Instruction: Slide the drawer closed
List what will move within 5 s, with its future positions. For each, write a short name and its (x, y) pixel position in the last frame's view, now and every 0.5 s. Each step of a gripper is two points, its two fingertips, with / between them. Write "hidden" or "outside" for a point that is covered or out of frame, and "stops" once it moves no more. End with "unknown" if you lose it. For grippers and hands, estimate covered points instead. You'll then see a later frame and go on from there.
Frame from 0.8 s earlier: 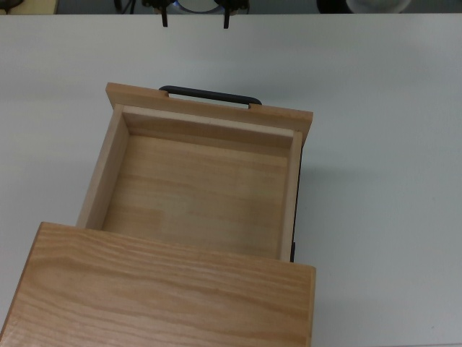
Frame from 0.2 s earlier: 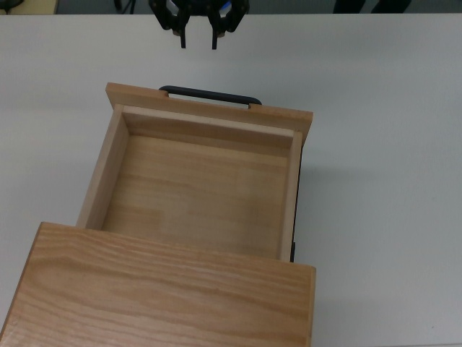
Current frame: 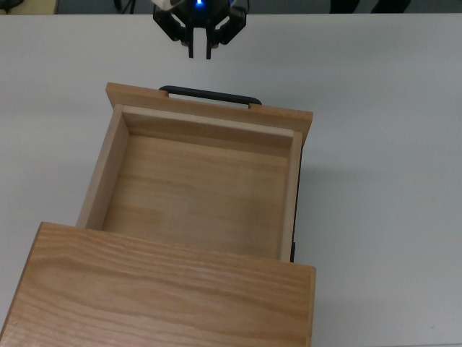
wooden drawer with black handle: (198, 182) (198, 182) (193, 202) (187, 231) (178, 271) (170, 305) (166, 329) (165, 334) stops
black two-finger gripper: (191, 57)/(209, 59) (203, 89)/(207, 89) (202, 116)/(206, 116) (200, 148)/(204, 148) (193, 179)/(198, 180) (182, 201)/(187, 202) (170, 218)/(175, 219) (166, 223)/(171, 223) (168, 186)/(173, 187) (173, 114)/(183, 114) (157, 63)/(200, 62)

